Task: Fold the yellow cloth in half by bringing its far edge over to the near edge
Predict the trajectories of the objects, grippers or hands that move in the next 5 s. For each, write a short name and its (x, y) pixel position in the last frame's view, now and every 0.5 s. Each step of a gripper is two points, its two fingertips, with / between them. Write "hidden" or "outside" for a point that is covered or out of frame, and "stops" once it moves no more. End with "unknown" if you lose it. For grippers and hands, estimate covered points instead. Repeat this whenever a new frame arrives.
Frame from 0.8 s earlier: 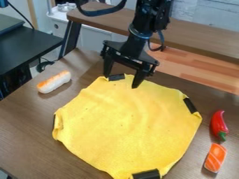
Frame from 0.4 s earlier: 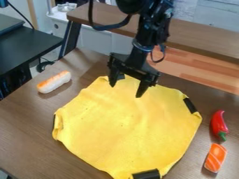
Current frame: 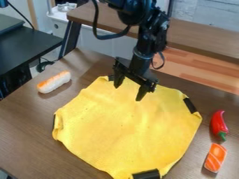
yellow cloth: (127, 125) (127, 125) (127, 125) (127, 125) (127, 125) (127, 125) (127, 125) (128, 127) (130, 129) (132, 132) (134, 134)
black robot gripper: (116, 88)/(137, 101) (100, 76)/(116, 90) (99, 68)/(113, 80) (106, 64)/(119, 76) (108, 65)/(120, 77) (110, 71)/(119, 81) (112, 78)/(116, 83) (119, 89)/(121, 91) (128, 104)/(130, 106) (138, 119)/(140, 122) (147, 132)/(148, 134)

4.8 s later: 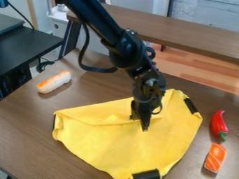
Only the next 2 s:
yellow cloth: (133, 133) (135, 136) (138, 139) (137, 141) (136, 143)
black robot gripper: (143, 129)/(145, 131) (151, 137)/(153, 139) (159, 146)/(161, 148) (161, 151)/(166, 155) (163, 156)/(171, 162)

